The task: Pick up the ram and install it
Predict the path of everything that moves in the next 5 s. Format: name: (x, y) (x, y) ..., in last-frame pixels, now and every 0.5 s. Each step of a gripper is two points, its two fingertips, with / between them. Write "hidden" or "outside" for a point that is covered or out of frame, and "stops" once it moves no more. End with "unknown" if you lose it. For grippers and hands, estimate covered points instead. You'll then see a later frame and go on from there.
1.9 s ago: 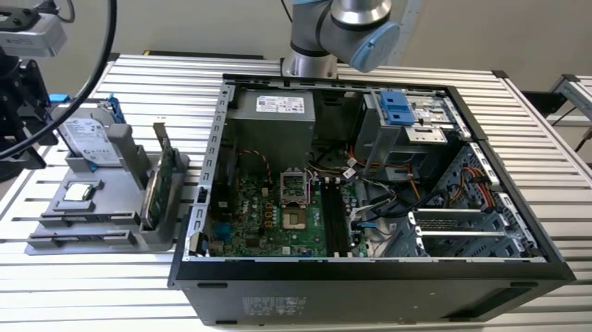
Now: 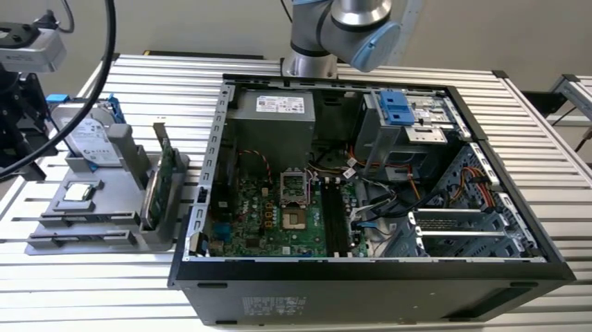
gripper: (26, 191)/(51, 140) (26, 193)/(52, 142) (27, 194)/(52, 143) (28, 196)/(53, 144) (28, 197)/(53, 146) (29, 199)/(53, 147) (29, 200)/(54, 148) (30, 201)/(54, 149) stops

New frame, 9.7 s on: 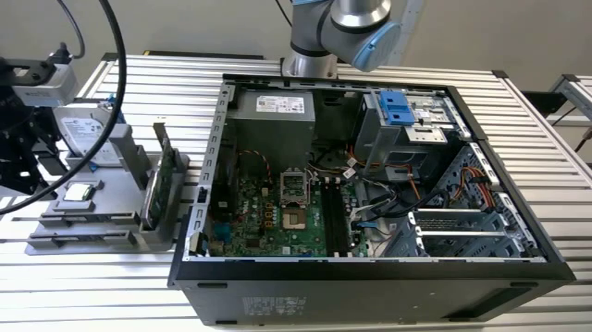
gripper: (39, 211)/(62, 160) (40, 212)/(62, 160) (41, 213)/(63, 162) (41, 215)/(63, 164) (40, 219)/(62, 167) (39, 221)/(62, 169) (39, 223)/(62, 170) stops

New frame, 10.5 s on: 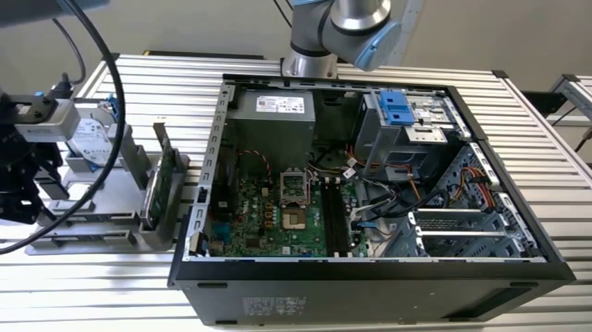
gripper: (41, 238)/(64, 184) (41, 240)/(63, 186) (42, 242)/(65, 188) (44, 244)/(66, 190) (46, 245)/(68, 191) (49, 247)/(70, 193) (51, 248)/(72, 194) (54, 249)/(74, 196) (56, 251)/(77, 197) (58, 252)/(79, 199) (61, 254)/(81, 201)

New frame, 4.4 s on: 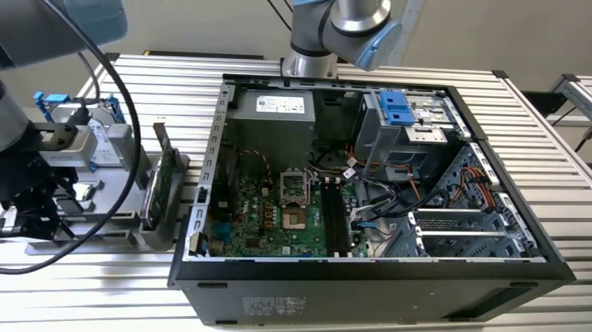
gripper: (58, 252)/(78, 199) (60, 253)/(80, 200) (62, 255)/(82, 202) (64, 256)/(84, 203) (66, 257)/(85, 205) (67, 259)/(86, 207) (69, 260)/(88, 208) (71, 262)/(89, 210) (72, 262)/(90, 211) stops

